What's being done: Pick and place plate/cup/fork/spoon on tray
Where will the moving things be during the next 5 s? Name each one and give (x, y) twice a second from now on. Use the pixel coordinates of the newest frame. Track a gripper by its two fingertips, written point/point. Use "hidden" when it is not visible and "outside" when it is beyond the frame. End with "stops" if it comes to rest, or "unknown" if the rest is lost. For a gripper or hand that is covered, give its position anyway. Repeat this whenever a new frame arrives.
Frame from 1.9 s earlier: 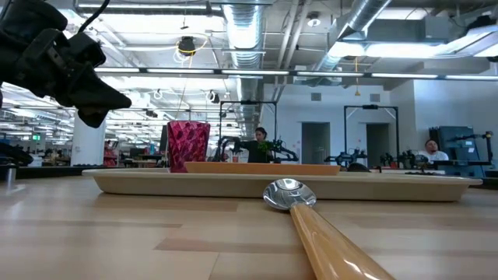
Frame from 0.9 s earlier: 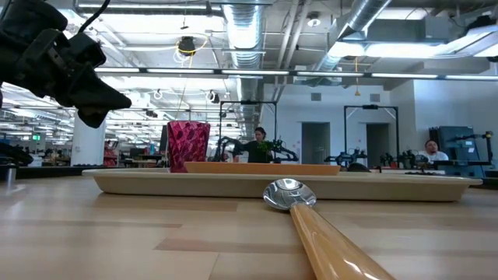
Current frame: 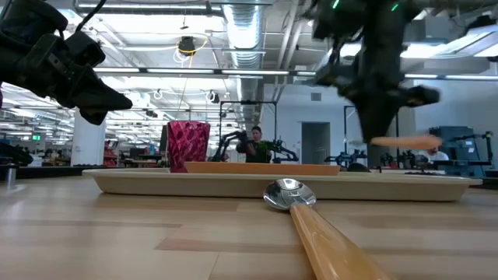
fork with wooden handle: (397, 142) (389, 166) (390, 177) (391, 179) (391, 179) hidden hidden hidden hidden hidden hidden
robot's right gripper: (368, 144)/(371, 144) (370, 169)/(373, 169) (382, 180)/(386, 179) (380, 181)/(386, 180) (379, 181)/(386, 180) (377, 183)/(384, 183) (377, 183)/(384, 183) (375, 184)/(387, 183) (374, 184)/(391, 182) (363, 175)/(380, 174) (367, 154)/(374, 153)

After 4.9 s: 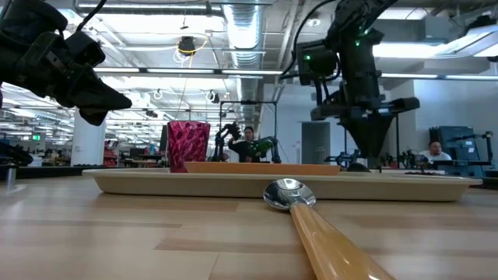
spoon with wooden handle: (321, 234) (321, 234) (321, 234) (321, 234) (317, 235) (311, 236) (313, 236) (250, 188) (192, 161) (187, 162) (193, 165)
robot's left gripper: (129, 106)/(129, 106) (129, 106)/(129, 106) (130, 106)/(130, 106) (129, 106)/(129, 106) (126, 108)/(126, 108) (126, 108)/(126, 108) (126, 108)/(126, 108) (105, 93)/(100, 87) (91, 133)/(73, 117) (92, 138)/(73, 124) (92, 140)/(73, 126)
robot's right gripper: (368, 158)/(378, 156) (360, 141)/(362, 141) (323, 113)/(326, 115) (241, 79)/(243, 81) (226, 98)/(244, 119) (269, 175)/(326, 195) (274, 238)/(304, 243) (218, 172)/(228, 174) (177, 125)/(180, 126) (173, 126)/(190, 132) (190, 140)/(230, 153)

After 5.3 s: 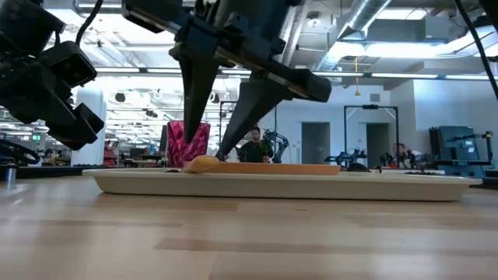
spoon with wooden handle: (193, 165) (194, 165) (195, 166) (186, 159) (167, 130) (154, 93) (149, 85) (144, 77) (141, 73) (147, 86) (153, 99)
robot's left gripper: (93, 140)/(73, 126) (93, 140)/(74, 126) (93, 140)/(74, 126) (87, 139)/(67, 124) (91, 130)/(69, 115) (96, 111)/(80, 90) (93, 95)/(81, 63) (80, 70)/(70, 46) (76, 58)/(73, 53) (71, 51)/(71, 50) (85, 84)/(85, 84)
robot's right gripper: (193, 142)/(228, 152) (188, 150)/(223, 161) (191, 169)/(218, 177) (194, 169)/(210, 173) (177, 123)/(193, 130) (175, 101)/(187, 104) (183, 98)/(193, 99) (176, 89)/(186, 89) (175, 89)/(185, 89) (168, 89)/(189, 92) (180, 50)/(211, 67)

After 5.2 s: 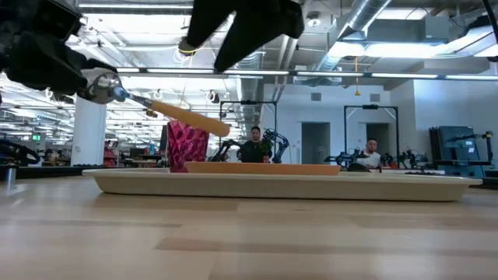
spoon with wooden handle: (155, 104) (163, 106) (170, 115) (177, 111) (184, 121) (191, 120) (194, 116) (198, 117) (203, 119) (206, 119) (213, 114)
robot's left gripper: (83, 85)/(83, 85) (97, 101)/(97, 101) (107, 110)/(107, 110) (107, 126)/(107, 126) (115, 133)/(115, 133) (124, 122)/(124, 122) (123, 125)/(123, 125) (128, 123)/(128, 123) (129, 124)/(129, 124) (133, 124)/(133, 124) (136, 120)/(136, 120)
robot's right gripper: (192, 48)/(218, 70) (265, 59)/(265, 59) (226, 49)/(235, 67) (202, 47)/(213, 74) (201, 82)/(212, 103) (209, 108)/(219, 123) (211, 108)/(216, 118) (214, 108)/(223, 122) (219, 112)/(224, 121) (218, 109)/(228, 123) (224, 111)/(231, 122)

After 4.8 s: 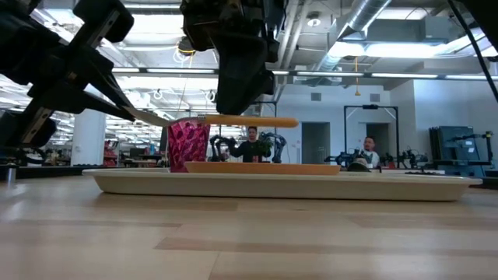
spoon with wooden handle: (210, 119) (218, 106) (218, 109) (234, 113) (250, 117) (270, 114) (343, 115) (362, 158) (356, 169) (352, 178) hidden
orange plate: (262, 170) (262, 170) (262, 170) (262, 170) (262, 170) (262, 170) (262, 170) (262, 170) (254, 170) (247, 170) (247, 170)
robot's left gripper: (136, 121)/(136, 121) (141, 107)/(141, 107) (140, 111)/(140, 111) (136, 91)/(128, 102) (123, 59)/(108, 64) (109, 45)/(107, 44) (111, 45)/(109, 45) (113, 47)/(112, 47) (115, 53)/(114, 52) stops
robot's right gripper: (222, 111)/(229, 121) (224, 111)/(232, 122) (222, 112)/(225, 117) (219, 113)/(222, 117) (243, 114)/(247, 117) (273, 119)/(275, 120) (329, 117)/(333, 119) (354, 158)/(359, 158) (348, 181)/(353, 181) (349, 179)/(354, 179) (351, 187)/(357, 187)

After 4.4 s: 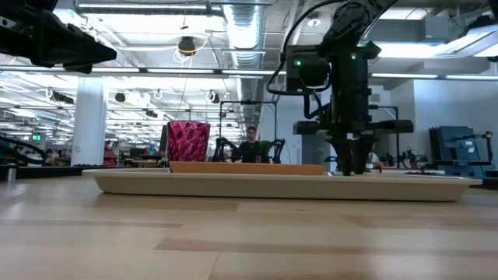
beige tray: (282, 185) (282, 185) (282, 185) (279, 185) (274, 185) stops
robot's right gripper: (349, 179)/(354, 179) (351, 186)/(357, 186) (349, 188)/(361, 188) (344, 188)/(367, 187) (332, 180)/(353, 180) (334, 170)/(354, 169) (292, 138)/(293, 138) (291, 160)/(292, 160) (298, 172)/(299, 172) (316, 174)/(317, 174) (324, 174)/(325, 174)

